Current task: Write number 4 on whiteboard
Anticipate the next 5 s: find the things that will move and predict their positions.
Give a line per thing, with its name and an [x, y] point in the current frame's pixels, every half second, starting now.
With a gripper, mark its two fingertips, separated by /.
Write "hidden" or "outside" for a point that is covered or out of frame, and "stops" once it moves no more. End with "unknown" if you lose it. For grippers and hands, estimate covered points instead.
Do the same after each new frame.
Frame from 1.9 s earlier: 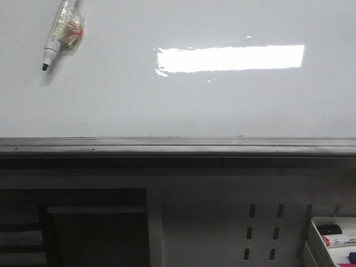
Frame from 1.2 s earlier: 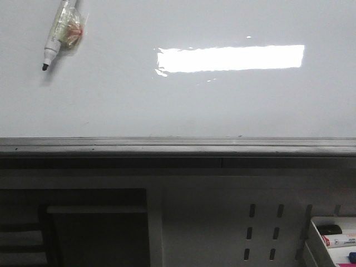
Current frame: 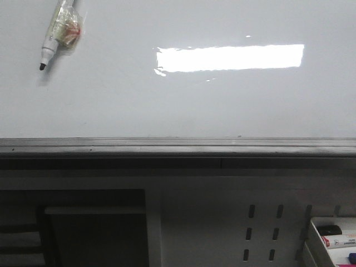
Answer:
white marker with taped red magnet: [61, 24] [63, 24] [63, 24] [63, 24] [62, 22] [104, 16] [184, 34] [200, 35] [201, 36] [197, 42] [192, 47]
left gripper: outside outside outside [65, 18]/[35, 25] [68, 28]/[56, 31] [107, 30]/[97, 27] [180, 64]/[168, 55] [193, 67]/[181, 58] [194, 68]/[182, 59] [182, 46]/[167, 37] [169, 23]/[153, 16]
right gripper: outside outside outside outside outside outside outside [225, 0]/[228, 43] [200, 14]/[225, 43] [201, 21]/[221, 44] [202, 29]/[216, 45]

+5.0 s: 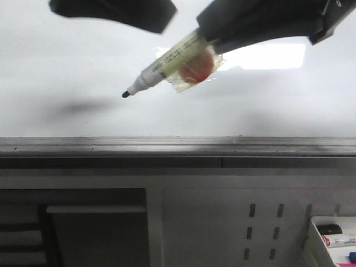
white marker with taped red magnet: [192, 47] [208, 14] [205, 16] [206, 35] [229, 23] [222, 20] [219, 35] [216, 20] [210, 18] stops
left gripper: [169, 23]/[153, 16] outside outside outside outside outside outside outside [175, 11]/[160, 5] [190, 21]/[175, 16] [204, 32]/[189, 27]
right gripper: [202, 29]/[216, 45] [219, 8]/[227, 13] [213, 8]/[222, 12] [210, 21]/[222, 28] [236, 11]/[248, 14] [228, 4]/[242, 10] [224, 18]/[238, 25] [232, 4]/[246, 9] [233, 0]/[246, 6] [233, 0]/[246, 4] [233, 0]/[246, 2]

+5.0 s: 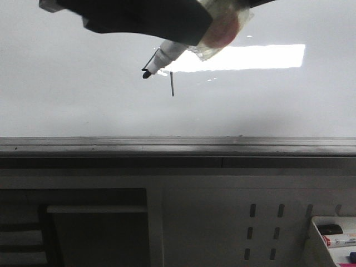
white marker with taped red magnet: [209, 17] [163, 25] [118, 33] [91, 38] [89, 45] [82, 49] [79, 48] stops
left gripper: [204, 32]/[189, 27] [172, 29]/[153, 33] [140, 25]/[116, 39] [122, 26]/[95, 43] [120, 32]/[99, 48] [95, 14]/[75, 25] outside outside outside outside outside

